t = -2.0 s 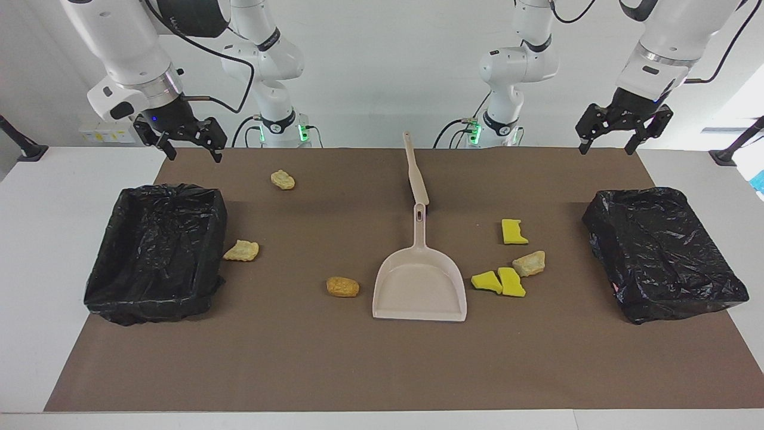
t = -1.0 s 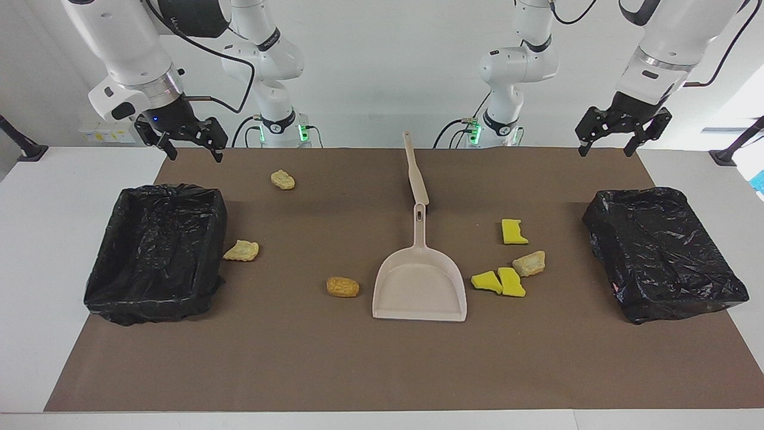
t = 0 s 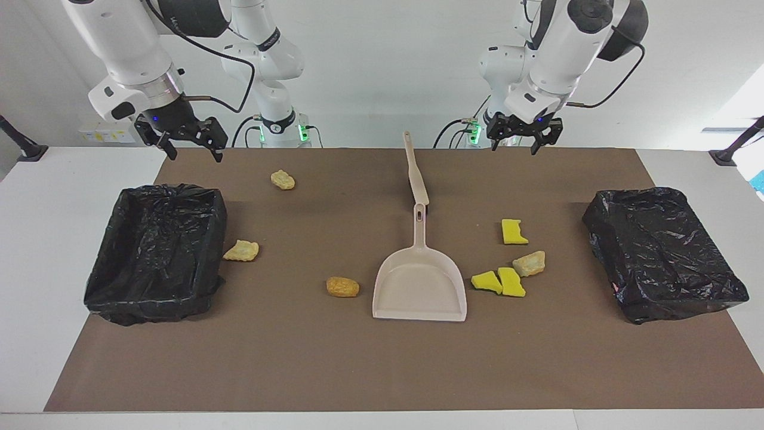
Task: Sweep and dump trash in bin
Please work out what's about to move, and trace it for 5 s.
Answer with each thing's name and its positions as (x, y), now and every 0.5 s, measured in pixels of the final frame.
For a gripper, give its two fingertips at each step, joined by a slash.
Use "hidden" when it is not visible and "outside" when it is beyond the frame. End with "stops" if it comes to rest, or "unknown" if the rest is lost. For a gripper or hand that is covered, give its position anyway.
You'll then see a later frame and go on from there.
beige hand brush with black bristles: (417, 178) (417, 178) (417, 178) (417, 178) (417, 178) (417, 178) (429, 179) (464, 192) (572, 237) (588, 249) (594, 259)
robot's left gripper: (495, 149)/(531, 152) (443, 148)/(476, 149) (411, 151)/(441, 150) (396, 153)/(424, 152) (397, 156)/(422, 155) (408, 156)/(415, 156) (438, 148)/(446, 149) (509, 161)/(519, 163) (575, 205)/(586, 208) (600, 225)/(610, 228) (597, 230)/(607, 233)
robot's right gripper: (176, 157)/(218, 159) (176, 157)/(218, 159) (175, 157)/(217, 159) (171, 160)/(214, 162) (172, 160)/(214, 163) (182, 183)/(223, 186) (225, 186)/(264, 188) (319, 196)/(356, 200) (383, 209)/(418, 211) (401, 225)/(433, 226) (412, 228)/(430, 228)

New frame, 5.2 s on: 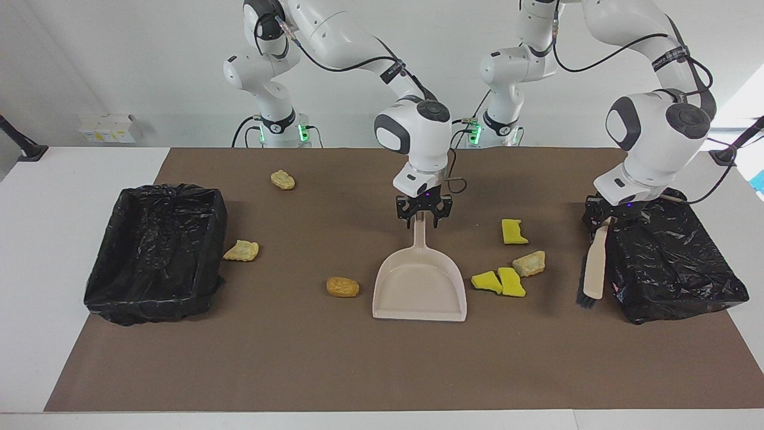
beige dustpan: (419, 278) (426, 278) (408, 267) (391, 257) (385, 250) (382, 244) (385, 239) stops
beige hand brush with black bristles: (594, 263) (593, 262) (572, 257) (552, 250) (542, 241) (540, 235) (551, 233) (497, 244) (455, 233) (457, 221) (493, 209)
notched yellow sponge piece: (513, 232) (513, 232) (513, 232) (512, 231) (507, 228) (505, 227) (505, 227) (497, 222) (465, 229) (442, 232) (443, 232)
yellow sponge wedge: (486, 282) (486, 282) (486, 282) (481, 280) (470, 274) (463, 271) (463, 271) (453, 272) (390, 251) (381, 246) (381, 245)
yellow sponge piece: (511, 282) (511, 282) (511, 282) (506, 280) (493, 276) (486, 274) (486, 274) (475, 275) (412, 257) (400, 256) (401, 256)
tan bread-like chunk: (529, 263) (529, 263) (529, 263) (522, 260) (505, 254) (494, 250) (494, 250) (475, 250) (434, 243) (421, 242) (425, 244)
robot's left gripper: (597, 230)/(607, 233) (595, 226)/(605, 230) (573, 220)/(582, 220) (540, 222)/(549, 223) (515, 211)/(524, 212) (548, 201)/(558, 202) (531, 207)/(539, 206) (486, 216)/(495, 217) (444, 203)/(453, 205) (455, 188)/(464, 189) (481, 179)/(489, 178)
robot's right gripper: (415, 230)/(426, 229) (410, 224)/(422, 223) (364, 226)/(374, 222) (345, 215)/(351, 207) (323, 227)/(327, 218) (333, 227)/(336, 217) (338, 229)/(339, 220) stops

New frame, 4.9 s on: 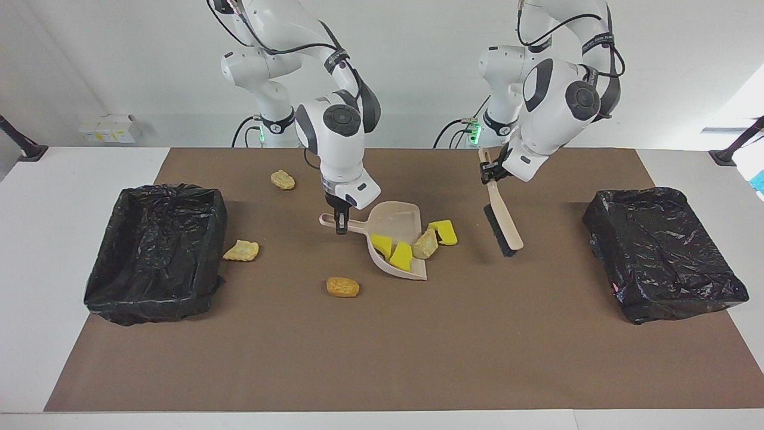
beige hand brush with black bristles: (500, 210) (468, 204) (443, 202) (433, 205) (456, 214) (482, 222) (452, 213) (433, 204) (428, 201) (437, 199) (458, 193)
notched yellow sponge piece: (443, 232) (441, 231) (432, 230) (429, 229) (439, 231) (443, 231) (430, 224) (415, 219) stops
yellow sponge piece: (401, 256) (402, 256) (402, 255) (399, 253) (398, 253) (398, 253) (398, 253) (396, 254) (391, 255) (389, 257) (387, 262)
tan bread-like chunk: (425, 244) (425, 243) (421, 242) (412, 240) (415, 241) (414, 241) (414, 241) (411, 239) (404, 238) (403, 239) (401, 243)
robot's left gripper: (484, 182)/(492, 181) (450, 178)/(458, 178) (420, 171)/(428, 172) (426, 176)/(435, 177) (433, 179)/(441, 180) (470, 196)/(478, 195) (445, 185)/(453, 185) (421, 172)/(429, 173) (418, 172)/(426, 172) (429, 163)/(437, 163) (446, 162)/(454, 161)

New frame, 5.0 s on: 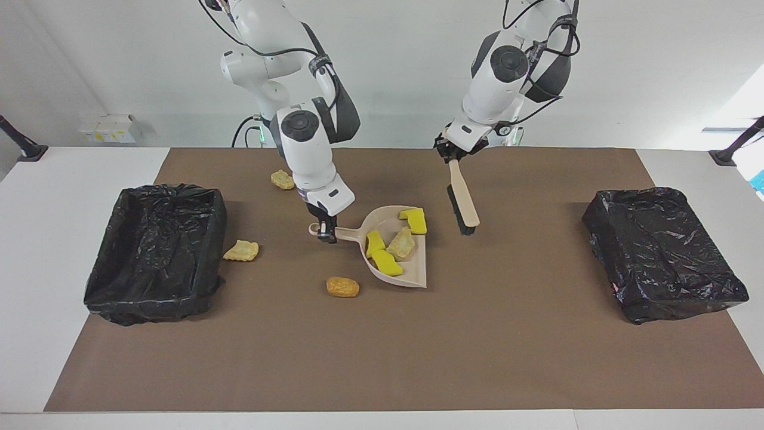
beige dustpan: (387, 244) (363, 246) (300, 242) (216, 232) (125, 217) (104, 216) (102, 210) (101, 202) (99, 200) (99, 198) (115, 198)
beige hand brush with black bristles: (460, 192) (477, 186) (442, 188) (417, 193) (412, 199) stops
notched yellow sponge piece: (414, 220) (392, 220) (331, 215) (252, 205) (170, 194) (164, 203) (179, 213) stops
yellow sponge wedge: (375, 242) (349, 244) (286, 241) (203, 229) (115, 211) (110, 214) (129, 214) (127, 209) (129, 208) (134, 210) (143, 220)
yellow sponge piece: (387, 263) (362, 265) (298, 263) (212, 252) (123, 235) (114, 239) (120, 238) (135, 258) stops
tan bread-like chunk: (401, 244) (377, 245) (315, 240) (232, 229) (146, 216) (144, 226) (162, 240) (155, 239) stops
robot's left gripper: (449, 160)/(457, 160) (460, 155)/(468, 154) (416, 159)/(424, 160) (404, 176)/(412, 176) (404, 175)/(412, 175) (397, 175)/(424, 173) (448, 204)/(477, 199) (510, 201)/(542, 200) (554, 178)/(589, 179) (568, 182)/(605, 183) (569, 171)/(607, 172)
robot's right gripper: (330, 243)/(331, 233) (283, 242)/(285, 231) (200, 240)/(204, 230) (113, 225)/(118, 215) (35, 197)/(41, 186) (24, 197)/(30, 186) (22, 184)/(28, 172) (20, 169)/(27, 157) (20, 159)/(27, 147) (21, 154)/(28, 142) (85, 167)/(92, 156)

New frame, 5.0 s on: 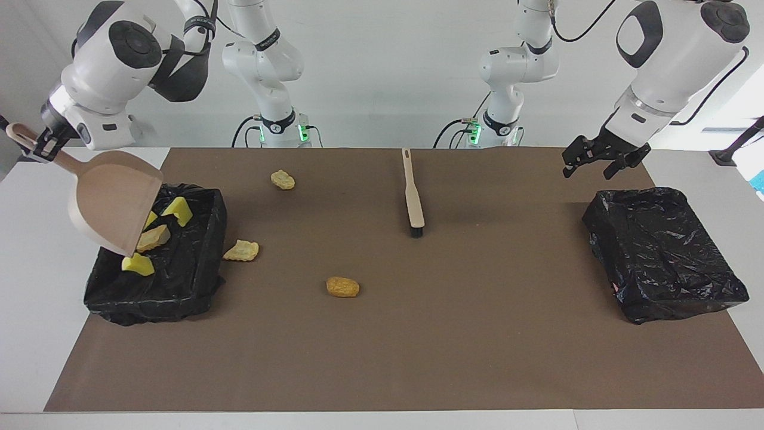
beige dustpan: (109, 196) (214, 227) (271, 240) (344, 256) (382, 268) (402, 287) (419, 311) stops
robot's left gripper: (569, 171)/(607, 172) (568, 172)/(606, 173) (568, 172)/(606, 173) (568, 172)/(606, 173) (566, 173)/(604, 174) (565, 172)/(603, 173) (566, 174)/(604, 175) (564, 200)/(603, 201) (488, 242)/(524, 242) (414, 258)/(448, 259) (401, 259)/(434, 261)
robot's right gripper: (80, 166)/(88, 155) (154, 179)/(166, 172) (243, 183)/(257, 179) (330, 197)/(343, 196) (383, 217)/(395, 217) (408, 248)/(419, 248) (408, 252)/(431, 252) (389, 235)/(426, 235) (351, 199)/(386, 200) (350, 180)/(382, 179) (363, 171)/(394, 170)

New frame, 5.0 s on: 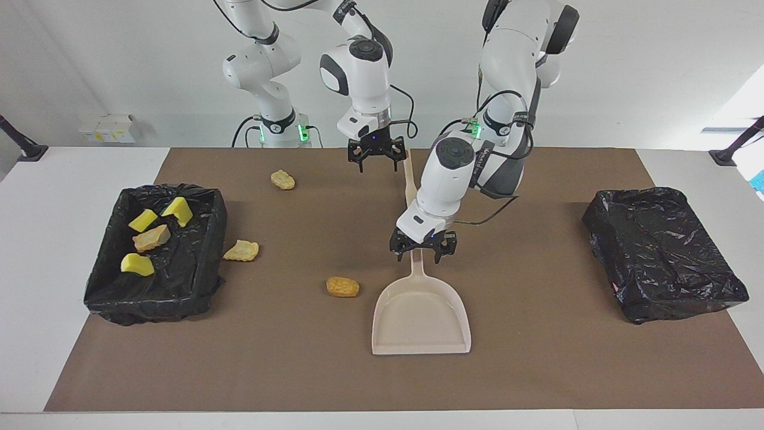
beige dustpan: (420, 311) (420, 311) (421, 311) (468, 295) (503, 279) (529, 269) (536, 259) (533, 254) stops
robot's left gripper: (401, 259)/(435, 261) (413, 259)/(425, 260) (433, 253)/(445, 255) (485, 238)/(497, 242) (534, 226)/(545, 233) (569, 226)/(579, 235) (586, 227)/(594, 237) stops
robot's right gripper: (363, 171)/(394, 170) (364, 171)/(395, 170) (386, 159)/(415, 159) (395, 169)/(418, 170) (405, 172)/(413, 173) (407, 173)/(415, 173) (406, 175)/(414, 175) stops

